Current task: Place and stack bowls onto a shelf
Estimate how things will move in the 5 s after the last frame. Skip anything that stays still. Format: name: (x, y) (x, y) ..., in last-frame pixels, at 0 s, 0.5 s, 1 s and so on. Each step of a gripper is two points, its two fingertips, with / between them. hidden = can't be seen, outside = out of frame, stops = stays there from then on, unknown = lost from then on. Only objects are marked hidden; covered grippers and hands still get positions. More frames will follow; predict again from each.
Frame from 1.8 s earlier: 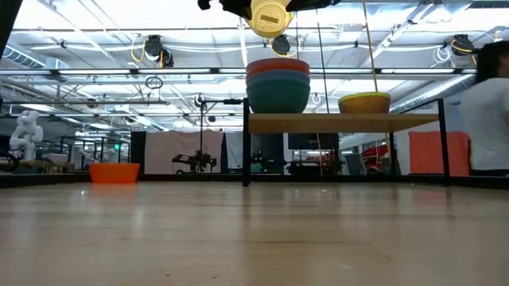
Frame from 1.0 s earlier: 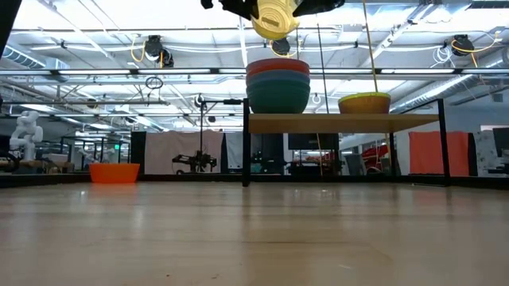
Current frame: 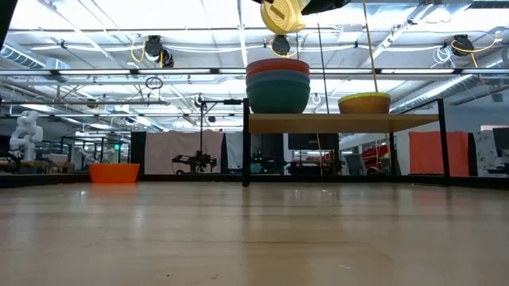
yellow bowl: (285, 10) (309, 16) (333, 21) (354, 32) (361, 63) (365, 83) (367, 90) (370, 92) (370, 95) stops
robot's left gripper: outside (264, 10)/(273, 12) (263, 11)/(271, 13) (262, 11)/(271, 13) (262, 12)/(271, 13) (262, 11)/(271, 13) (262, 12)/(271, 13) (262, 12)/(271, 13) (262, 12)/(271, 13) (231, 27)/(240, 32) (163, 62)/(176, 65)
robot's right gripper: (304, 10)/(304, 10) (305, 14)/(305, 14) (330, 1)/(330, 1) (369, 29)/(369, 29) (369, 58)/(369, 58) (371, 79)/(371, 79) (372, 85)/(372, 85) (364, 81)/(366, 81) (354, 62)/(356, 62) (353, 63)/(356, 63) (356, 58)/(358, 58)

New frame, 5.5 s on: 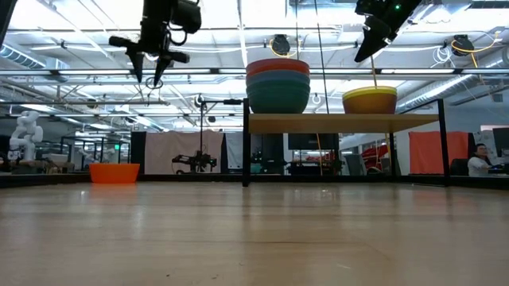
orange bowl: (114, 173) (114, 173) (114, 173) (114, 173) (113, 173) (108, 173) (138, 163) (254, 73) (267, 43) (279, 12) (285, 1)
robot's left gripper: (142, 84)/(156, 87) (121, 117)/(136, 121) (128, 148)/(143, 151) (125, 160)/(140, 162) (118, 176)/(131, 177) (131, 179)/(132, 179) (162, 161)/(162, 161) (272, 49)/(272, 49) outside outside outside
robot's right gripper: (355, 58)/(358, 58) (355, 58)/(358, 58) (355, 58)/(358, 58) (354, 57)/(357, 57) (351, 54)/(354, 54) (350, 53)/(353, 53) (350, 53)/(353, 53) (344, 46)/(346, 48) (343, 33)/(342, 38) (349, 27)/(348, 32) (354, 14)/(353, 19)

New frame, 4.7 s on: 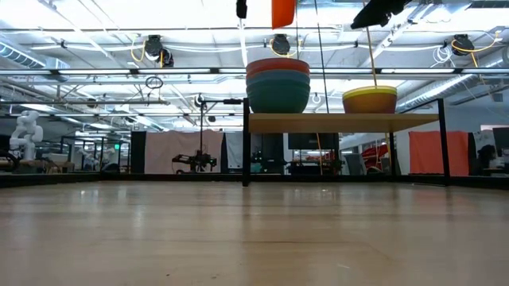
orange bowl: (284, 0) (285, 2) (291, 1) (289, 0) (286, 0) (289, 0) (291, 0) (291, 8) (290, 16) (319, 29) (345, 50)
robot's right gripper: (353, 20)/(352, 25) (351, 1)/(349, 8) outside outside outside outside outside outside outside outside (359, 38)/(359, 38)

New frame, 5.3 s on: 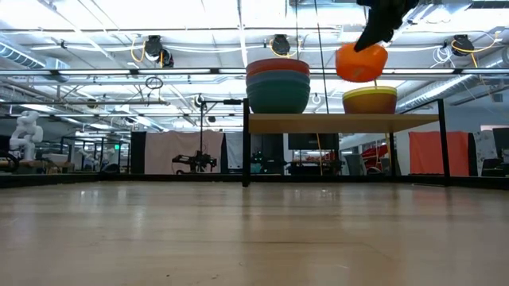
yellow bowl: (370, 98) (368, 98) (366, 98) (361, 99) stops
orange bowl: (361, 62) (362, 75) (364, 88) (360, 94) (357, 96) stops
nested green and orange bowls: (370, 102) (368, 102) (366, 102) (361, 103) stops
robot's left gripper: outside outside outside outside outside outside outside outside outside outside (30, 14)/(30, 14)
robot's right gripper: (355, 46)/(355, 46) (354, 64)/(354, 64) (356, 77)/(356, 77) (353, 86)/(353, 86) (352, 77)/(351, 78) (364, 34)/(364, 36) (388, 1)/(388, 4) outside outside outside outside

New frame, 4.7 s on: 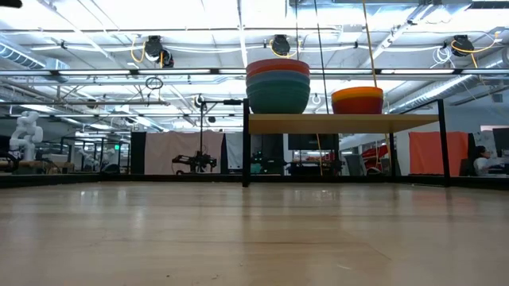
robot's left gripper: (21, 2)/(21, 2) (44, 29)/(44, 28) (103, 27)/(103, 27) (124, 52)/(124, 52) (131, 71)/(131, 71) (128, 72)/(127, 72) (112, 58)/(112, 58) (110, 74)/(109, 73) (112, 80)/(109, 78) stops
robot's right gripper: outside outside outside (391, 16)/(391, 16) (382, 48)/(382, 48) (386, 59)/(386, 59) (399, 63)/(399, 63) (404, 66)/(404, 66) (404, 66)/(404, 66) (414, 45)/(414, 45) (429, 23)/(429, 23)

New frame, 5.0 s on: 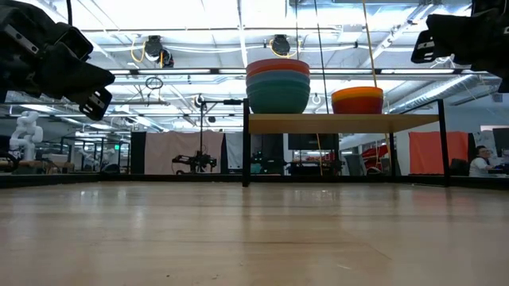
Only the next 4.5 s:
robot's left gripper: (112, 81)/(109, 78) (108, 59)/(105, 56) (106, 41)/(103, 39) stops

